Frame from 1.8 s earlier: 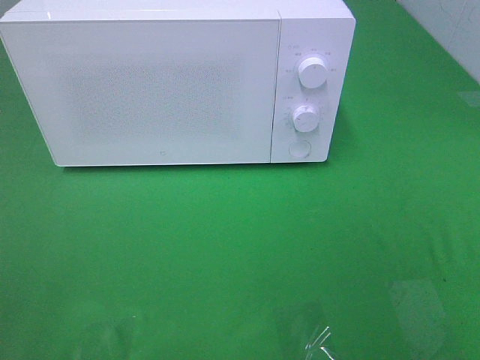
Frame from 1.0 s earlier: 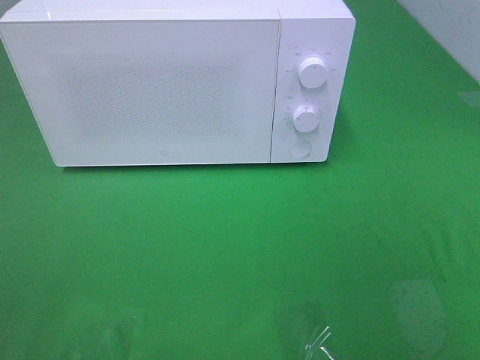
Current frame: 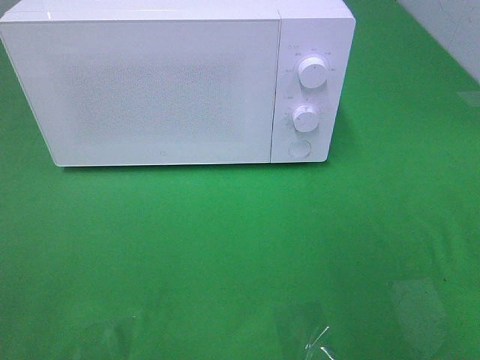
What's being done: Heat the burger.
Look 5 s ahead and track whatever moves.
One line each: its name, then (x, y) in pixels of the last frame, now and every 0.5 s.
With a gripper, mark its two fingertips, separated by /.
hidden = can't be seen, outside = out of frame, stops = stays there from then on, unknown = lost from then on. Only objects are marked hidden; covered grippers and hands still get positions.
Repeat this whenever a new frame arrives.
black robot gripper: outside outside (416, 117)/(421, 112) (381, 142)/(386, 137) (340, 147)/(345, 143) (323, 140)/(327, 143) (320, 157)/(322, 163) (314, 164)/(315, 171) (305, 154)/(306, 160) (300, 148)/(301, 154) (300, 148)/(301, 153)

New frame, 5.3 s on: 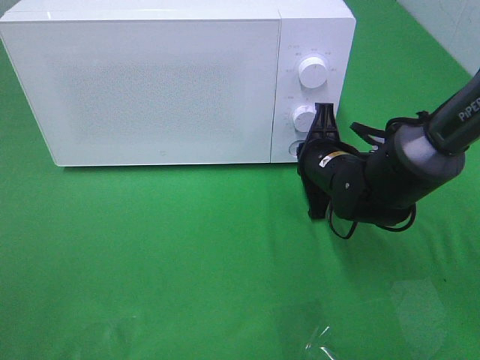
white microwave door: (152, 94) (152, 94) (150, 101) (132, 124) (88, 158) (65, 168) stops
black robot gripper: (300, 147)/(301, 152) (298, 146)/(299, 151) (296, 145)/(297, 150) (295, 145)/(296, 150) (295, 145)/(296, 150) (294, 141)/(295, 147) (276, 143)/(279, 148) (283, 168)/(288, 171) (307, 197)/(313, 200) (322, 210)/(327, 214) (319, 186)/(332, 197)

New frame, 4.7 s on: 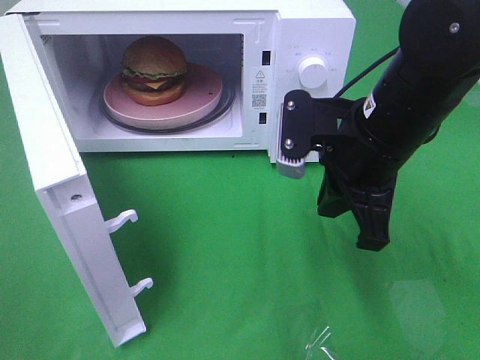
pink plate: (163, 95) (163, 95) (163, 95) (163, 95) (163, 95) (163, 95) (163, 95) (167, 97) (171, 99) (175, 101) (179, 108)
burger: (154, 71) (154, 71) (154, 71) (154, 71) (154, 71) (154, 71) (154, 71) (157, 73) (161, 75) (166, 76) (167, 84)
black robot gripper: (321, 208)/(325, 213) (309, 174)/(325, 192) (263, 148)/(279, 189) (222, 116)/(240, 156) (187, 109)/(201, 151) (175, 108)/(183, 150) (176, 109)/(181, 138) (179, 112)/(184, 134) (183, 116)/(186, 132) (187, 120)/(189, 130) (198, 126)/(201, 136)

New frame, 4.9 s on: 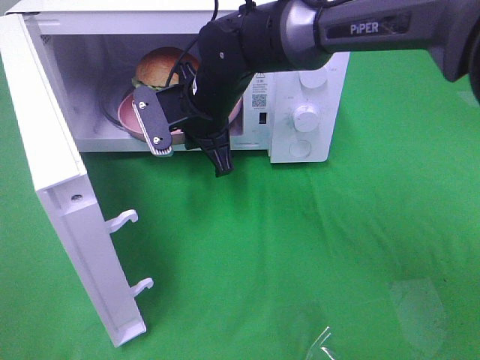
pink plate: (180, 108) (176, 111) (178, 118) (193, 134) (222, 148) (260, 160) (332, 173) (414, 177) (474, 173) (478, 158) hidden
burger: (168, 83) (161, 86) (161, 91) (174, 103) (202, 111) (242, 118) (313, 125) (397, 128) (458, 129) hidden hidden
black robot gripper: (197, 126)/(199, 136) (205, 128)/(207, 138) (214, 135)/(216, 146) (232, 152)/(234, 163) (267, 168)/(265, 182) (313, 189)/(295, 209) (388, 209)/(356, 229) (447, 212)/(429, 231) (478, 207)/(478, 225) (478, 196)/(478, 212) (478, 224)/(478, 239)

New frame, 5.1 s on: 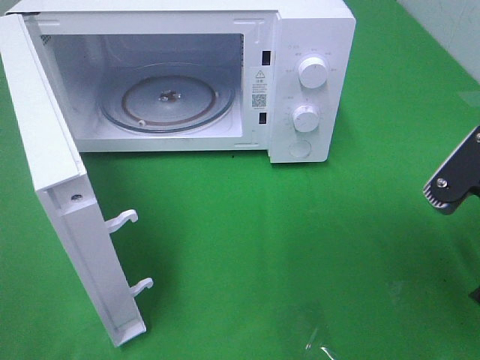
black robot gripper: (478, 229)/(478, 244) (478, 244)/(478, 259) (478, 254)/(478, 269) (478, 266)/(478, 281) (473, 277)/(471, 292) (469, 282)/(467, 296) (469, 281)/(465, 300) (459, 270)/(451, 297) (439, 251)/(424, 290) (449, 274)/(443, 315) (476, 274)/(465, 311)

